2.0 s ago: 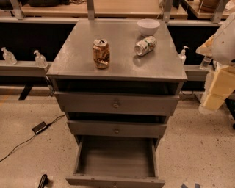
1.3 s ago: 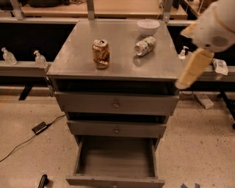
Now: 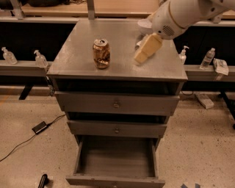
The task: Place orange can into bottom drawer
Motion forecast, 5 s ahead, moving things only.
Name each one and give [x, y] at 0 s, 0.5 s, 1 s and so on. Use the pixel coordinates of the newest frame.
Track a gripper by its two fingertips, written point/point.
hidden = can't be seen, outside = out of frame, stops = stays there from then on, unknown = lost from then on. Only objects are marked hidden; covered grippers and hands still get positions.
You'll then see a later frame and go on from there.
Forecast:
orange can: [101, 54] [101, 54] [101, 54] [101, 54] [101, 54] [101, 54] [101, 54] [98, 55] [93, 51] [86, 58] [90, 67]
robot gripper with yellow fingers: [136, 62]/[148, 19] [104, 46]/[123, 14] [79, 39]/[102, 13] [78, 50]/[101, 23] [80, 58]/[102, 33] [81, 59]/[103, 39] [83, 58]/[103, 41] [86, 54]/[95, 44] [82, 49]/[87, 41] [75, 57]/[80, 47] [79, 68]/[84, 55]

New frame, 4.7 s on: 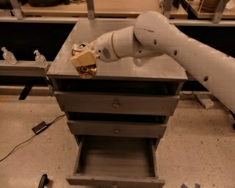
orange can: [84, 61] [93, 70] [102, 80] [110, 92] [117, 111] [122, 127] [126, 134] [133, 145] [136, 152] stops
robot gripper with yellow fingers: [72, 60]/[77, 49] [82, 72]/[88, 57] [92, 83]/[98, 65] [101, 97]/[107, 78] [109, 116]/[113, 98] [114, 132]/[117, 115] [118, 139]/[121, 123] [126, 149]/[129, 135] [131, 156]/[133, 143] [130, 156]/[133, 144] [130, 156]/[132, 145]

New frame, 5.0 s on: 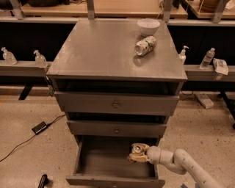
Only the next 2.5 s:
robot gripper with yellow fingers: [130, 156]/[132, 145] [130, 155]/[133, 144] [131, 153]/[133, 144] [130, 156]/[134, 142] [130, 160]/[136, 139] [131, 163]/[138, 138]

